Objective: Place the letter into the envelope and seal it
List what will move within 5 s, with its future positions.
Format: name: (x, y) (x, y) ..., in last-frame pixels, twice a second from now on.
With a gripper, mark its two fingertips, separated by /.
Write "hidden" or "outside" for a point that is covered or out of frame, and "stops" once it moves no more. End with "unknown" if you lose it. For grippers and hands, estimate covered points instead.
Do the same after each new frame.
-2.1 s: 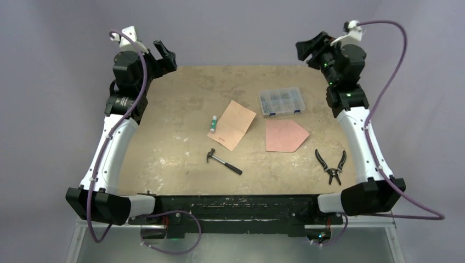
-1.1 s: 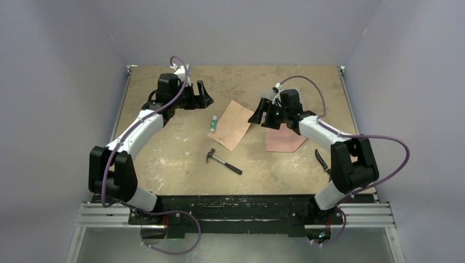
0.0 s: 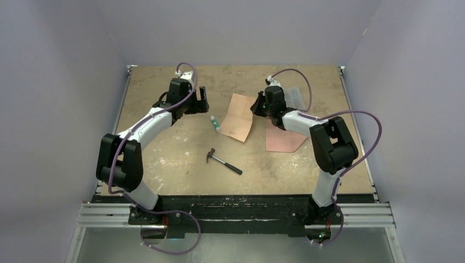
tan paper letter: (238, 118) (235, 92) (232, 67) (225, 70) (230, 63) (228, 73) (221, 73) (223, 67) (226, 62) stops
robot's left gripper: (191, 108)/(208, 107) (196, 116)/(210, 114) (206, 76)/(217, 79) (218, 71)/(219, 72) (217, 74)/(217, 74) (217, 71)/(217, 71) (217, 71)/(218, 71) (217, 62)/(217, 62) (223, 59)/(223, 59) (225, 62)/(225, 62) (216, 65)/(220, 65)
robot's right gripper: (252, 108)/(252, 108) (258, 91)/(258, 91) (244, 55)/(244, 55) (239, 59)/(239, 59) (246, 53)/(246, 53) (235, 73)/(242, 60) (236, 59)/(250, 55) (234, 63)/(243, 66) (231, 58)/(236, 57) (230, 59)/(231, 58) (233, 56)/(233, 56)

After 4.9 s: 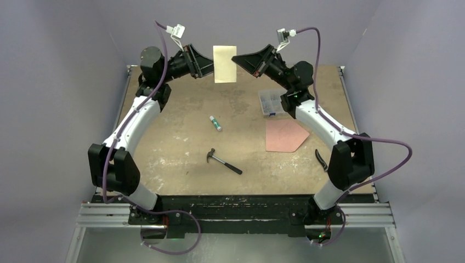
tan paper letter: (225, 64) (232, 48) (230, 37) (228, 30) (226, 36) (228, 74) (224, 94) (220, 95) (218, 93) (233, 80) (263, 82)
robot's left gripper: (220, 64)/(222, 64) (200, 58)/(208, 56) (209, 44)/(210, 46) (225, 48)/(226, 47) (222, 44)/(222, 44) (222, 73)/(222, 73) (218, 97)/(218, 98) (214, 99)/(214, 99) (215, 98)/(215, 99) (199, 71)/(209, 88) (197, 65)/(209, 69)
robot's right gripper: (232, 57)/(232, 57) (243, 42)/(243, 42) (239, 27)/(239, 27) (239, 26)/(239, 26) (236, 29)/(236, 29) (234, 54)/(246, 43) (228, 89)/(234, 68) (220, 101)/(221, 85) (221, 96)/(221, 90) (224, 79)/(224, 79) (280, 91)/(280, 91)

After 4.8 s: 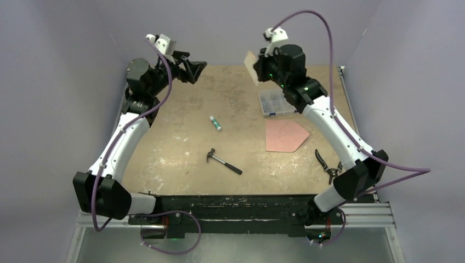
tan paper letter: (252, 68) (286, 111) (295, 134) (284, 141) (279, 146) (278, 137) (274, 140) (271, 145) stops
pink envelope: (286, 136) (286, 136) (280, 138) (269, 142) (263, 145) stops
robot's left gripper: (191, 54)/(206, 62) (214, 98)/(223, 98) (240, 120)/(248, 119) (241, 128)/(250, 127) (242, 131)/(251, 130) (235, 137)/(245, 137) (240, 141)/(248, 141) (242, 137)/(250, 137) (242, 136)/(247, 136) (243, 136)/(247, 136) (246, 135)/(251, 135)
robot's right gripper: (256, 65)/(256, 65) (300, 121)/(300, 121) (300, 131)/(300, 131) (290, 139)/(290, 139) (282, 145)/(282, 145) (284, 125)/(284, 125) (276, 138)/(276, 138) (272, 141)/(272, 141) stops

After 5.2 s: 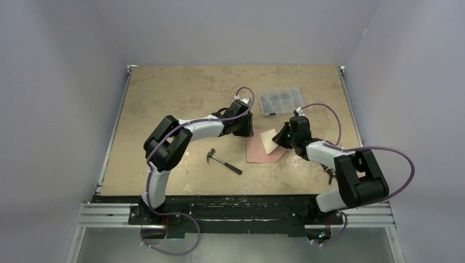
robot's left gripper: (248, 134)/(253, 135) (246, 134)/(253, 135) (242, 138)/(250, 138) (245, 137)/(250, 137) (245, 136)/(250, 136) (246, 136)/(251, 136) (245, 134)/(250, 135) (242, 133)/(248, 134) (243, 140)/(249, 140) (245, 143)/(250, 143) (246, 145)/(250, 145)

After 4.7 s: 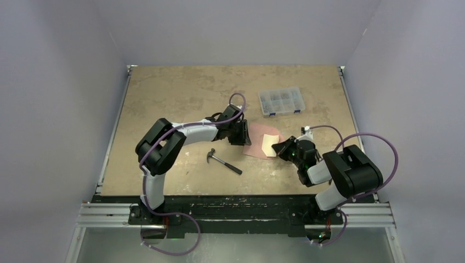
tan paper letter: (270, 145) (268, 143) (266, 141) (265, 139) stops
robot's left gripper: (246, 144)/(250, 144) (246, 146)/(250, 145) (247, 146)/(250, 145) (247, 146)/(250, 145) (247, 145)/(251, 144) (246, 142)/(253, 141) (246, 132)/(258, 131) (248, 129)/(261, 131) (246, 126)/(260, 128) (243, 127)/(258, 129) (246, 130)/(254, 130)

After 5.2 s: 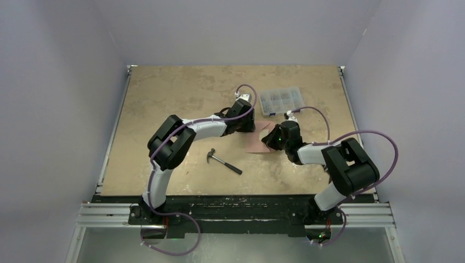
green and white glue stick: hidden hidden hidden hidden (216, 124) (216, 124) (217, 123) (227, 123) (224, 109) (222, 114) hidden
robot's left gripper: (248, 129)/(255, 129) (248, 127)/(255, 127) (248, 129)/(255, 129) (248, 130)/(253, 130) (231, 126)/(245, 126) (173, 117)/(192, 111) (169, 129)/(186, 122) (197, 124)/(210, 119) (223, 114)/(230, 112) (226, 115)/(228, 115) (224, 114)/(226, 116)
robot's right gripper: (262, 140)/(262, 140) (261, 137)/(270, 140) (263, 137)/(266, 138) (260, 135)/(262, 136) (260, 125)/(268, 127) (212, 118)/(225, 116) (212, 118)/(219, 116) (224, 117)/(225, 117) (215, 101)/(216, 101) (217, 104)/(223, 105) (221, 105)/(224, 105)

